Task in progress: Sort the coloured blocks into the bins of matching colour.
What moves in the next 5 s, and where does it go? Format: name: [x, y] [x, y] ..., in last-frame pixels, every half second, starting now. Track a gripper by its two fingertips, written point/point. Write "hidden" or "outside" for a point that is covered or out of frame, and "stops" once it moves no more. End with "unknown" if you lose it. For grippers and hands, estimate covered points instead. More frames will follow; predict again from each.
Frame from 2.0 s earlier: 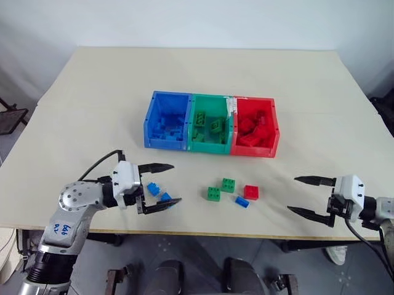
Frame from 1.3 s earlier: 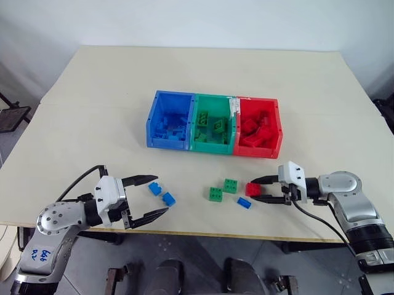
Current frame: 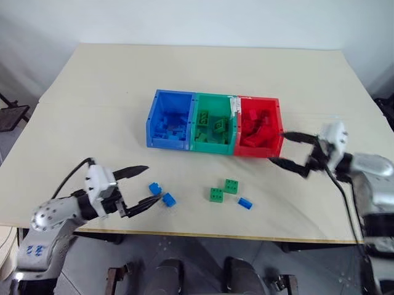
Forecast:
red square block: [252, 116] [250, 116] [251, 116] [248, 116] [243, 115] [239, 114] hidden [238, 114] [240, 114] [243, 114] [239, 114]
narrow blue block: [245, 203] [244, 203] [245, 203] [237, 176] [214, 138] [153, 113] [155, 122] [154, 122] [155, 121] [158, 121] [154, 122]
green square block: [231, 186] [230, 186] [231, 186] [229, 186] [225, 186] [222, 185] [223, 185] [222, 184] [224, 184] [225, 173] [216, 128]
green square block: [217, 195] [216, 195] [217, 195] [215, 195] [211, 194] stops
blue square block: [169, 200] [169, 199] [169, 199] [167, 200] [164, 201] stops
blue square block: [155, 189] [154, 189] [155, 189] [153, 189] [149, 191] stops
left gripper: [149, 167]/[162, 196] [157, 175]/[167, 205] [157, 185]/[165, 217] [146, 181]/[159, 210] [128, 173]/[146, 197] [113, 173]/[135, 192] [133, 161]/[153, 184] [158, 161]/[170, 188] [157, 164]/[166, 193] [146, 174]/[157, 203] [136, 174]/[151, 200]
right gripper: [281, 134]/[268, 159] [269, 165]/[262, 188] [245, 186]/[241, 206] [234, 168]/[232, 180] [213, 134]/[210, 142] [154, 110]/[150, 119] [188, 113]/[177, 141] [253, 162]/[248, 191] [249, 170]/[245, 195] [224, 166]/[222, 181] [223, 120]/[215, 134]

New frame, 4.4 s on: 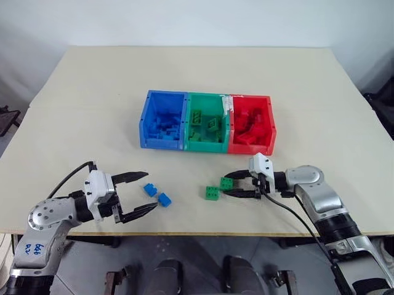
red square block: [244, 114] [239, 114] [240, 114] [242, 114] [244, 115] [246, 115] hidden hidden [236, 114] [243, 114] [243, 114]
green square block: [227, 184] [220, 128] [203, 127] [206, 127] [208, 127] [209, 127] [205, 127] [204, 127] [201, 126] [207, 126] [207, 126]
green square block: [212, 193] [208, 193] [210, 194] [211, 194] [213, 194] [213, 188] [208, 158] [207, 136] [204, 136] [209, 136] [209, 136]
left gripper: [148, 174]/[158, 203] [138, 175]/[153, 200] [130, 173]/[147, 199] [156, 167]/[167, 194] [144, 179]/[156, 206] [134, 183]/[148, 211] [127, 179]/[144, 203] [119, 173]/[140, 194] [86, 186]/[105, 206] [150, 187]/[148, 221] [167, 195]/[162, 211]
right gripper: [224, 176]/[223, 192] [224, 125]/[217, 136] [220, 99]/[207, 123] [290, 159]/[283, 186] [241, 172]/[238, 199] [211, 172]/[209, 192] [212, 133]/[203, 153] [212, 100]/[199, 125] [247, 175]/[248, 206] [249, 179]/[251, 212] [254, 180]/[254, 214]

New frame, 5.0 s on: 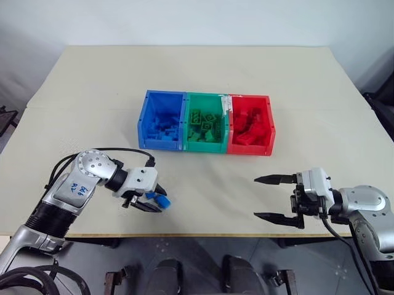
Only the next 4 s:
blue square block: [163, 202] hidden [167, 133] [167, 133] [166, 133] [169, 133] [172, 132] [169, 132] [164, 132]
blue square block: [150, 193] [151, 192] [148, 193] [146, 193] [146, 193] [148, 190] [150, 146] [163, 125] [159, 127]
left gripper: [167, 195]/[162, 211] [168, 191]/[164, 195] [139, 175]/[143, 196] [121, 176]/[131, 201] [136, 179]/[143, 204] [147, 184]/[150, 197] [144, 143]/[154, 154] [159, 100]/[175, 114] [108, 141]/[127, 162]
right gripper: [254, 180]/[254, 214] [253, 181]/[251, 214] [247, 176]/[247, 210] [240, 176]/[241, 210] [241, 176]/[241, 210] [244, 175]/[242, 207] [248, 162]/[238, 191] [267, 140]/[247, 164] [254, 155]/[242, 182]

